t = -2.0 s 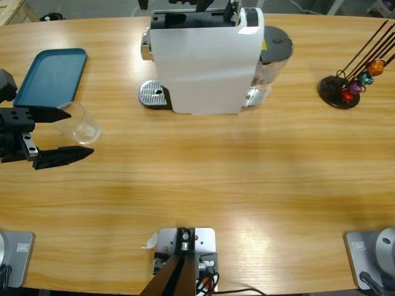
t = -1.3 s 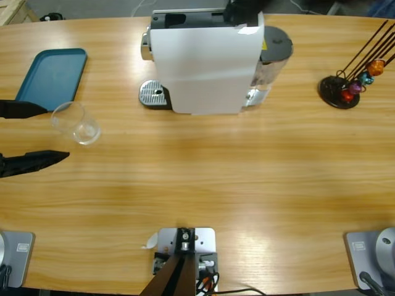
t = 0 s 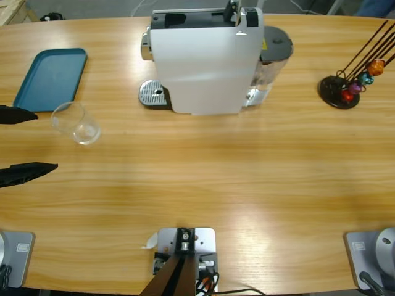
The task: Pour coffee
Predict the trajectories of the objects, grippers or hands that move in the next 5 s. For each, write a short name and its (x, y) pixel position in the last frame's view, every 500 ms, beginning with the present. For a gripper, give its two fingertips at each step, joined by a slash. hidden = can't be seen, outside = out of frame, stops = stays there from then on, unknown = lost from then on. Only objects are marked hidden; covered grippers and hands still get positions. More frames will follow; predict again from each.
chrome coffee machine lever: (235, 9) (226, 7) (193, 9) (191, 11) (197, 10) (216, 7) (215, 7) (191, 12) (189, 18) stops
robot's left gripper: (13, 111)/(29, 163) (13, 114)/(30, 164) (14, 124)/(31, 174) (15, 122)/(31, 172) (17, 122)/(35, 171) (18, 125)/(35, 172) (11, 124)/(28, 172) (11, 124)/(28, 172) (11, 124)/(28, 172) (11, 124)/(28, 172) outside/(17, 164)
robot's right gripper: outside outside outside (158, 6)/(158, 6) (182, 13)/(182, 13) outside outside (165, 8)/(165, 8) (153, 33)/(153, 33) (149, 97)/(185, 84) outside

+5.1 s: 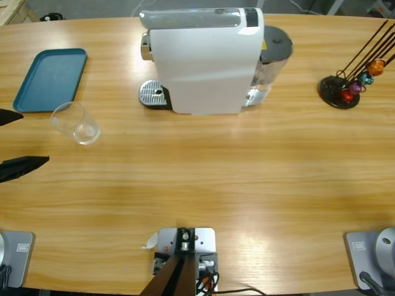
clear glass cup: (76, 123) (76, 123) (75, 123) (79, 124) (86, 113) (109, 86) (135, 79) (147, 82) stops
robot's left gripper: outside/(20, 158) (10, 97)/(46, 125) (37, 104)/(71, 123) (71, 113)/(71, 113) (68, 115)/(68, 115) (99, 65)/(99, 65) (130, 62)/(130, 62) (143, 60)/(143, 60) (143, 59)/(145, 61) (135, 51)/(151, 79) (92, 35)/(114, 67)
robot's right gripper: outside (202, 51)/outside (195, 68)/(251, 17) (200, 77)/(252, 31) (199, 82)/(251, 38) (211, 91)/(257, 54) (215, 88)/(259, 56) (219, 96)/(261, 64) (219, 96)/(261, 63) (217, 95)/(259, 63) (259, 31)/(262, 30)

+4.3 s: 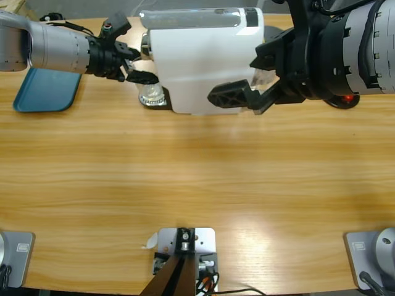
robot's left gripper: (135, 48)/(152, 76) (124, 42)/(142, 72) (54, 67)/(77, 99) (41, 73)/(65, 104) (41, 78)/(65, 109) (42, 80)/(66, 110) (42, 80)/(66, 110) (42, 80)/(66, 111) stops
robot's right gripper: (217, 95)/(259, 63) (221, 94)/(257, 66) outside outside outside (252, 5)/(252, 5) (253, 10)/(253, 10) (258, 11)/(258, 11) (256, 12)/(256, 12) (255, 13)/(255, 13) (240, 18)/outside

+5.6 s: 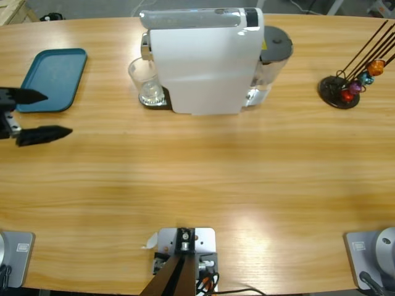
robot's left gripper: (30, 92)/(53, 125) (10, 109)/(27, 148) (11, 113)/(26, 154) outside outside outside outside outside outside outside outside
robot's right gripper: outside (333, 108)/(375, 71) (350, 123)/(390, 86) stops

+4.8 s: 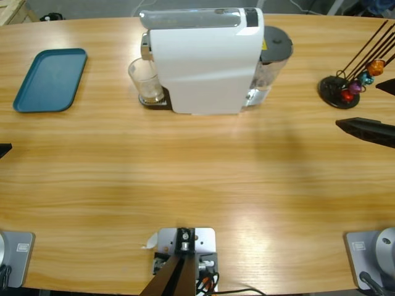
robot's left gripper: outside outside outside outside outside outside outside outside outside/(6, 101) outside/(21, 111) outside/(25, 107)
robot's right gripper: (349, 123)/(390, 86) (350, 122)/(391, 85) (351, 121)/(393, 84) (353, 118)/outside (354, 118)/outside (363, 117)/outside (361, 118)/outside (358, 110)/outside (365, 118)/outside (352, 108)/outside (335, 127)/(374, 90)

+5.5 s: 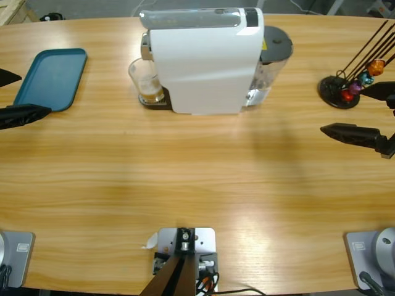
robot's left gripper: outside/(23, 105) outside/(23, 104) outside/(21, 102) outside/(26, 97) outside/(26, 97) outside/(26, 100) (8, 67)/(36, 103) (14, 71)/(40, 105) (16, 73)/(42, 105) stops
robot's right gripper: (333, 129)/(372, 92) (349, 118)/(393, 82) (364, 110)/outside (360, 111)/outside (345, 117)/(381, 84) (336, 124)/(374, 89) (332, 126)/(370, 91) stops

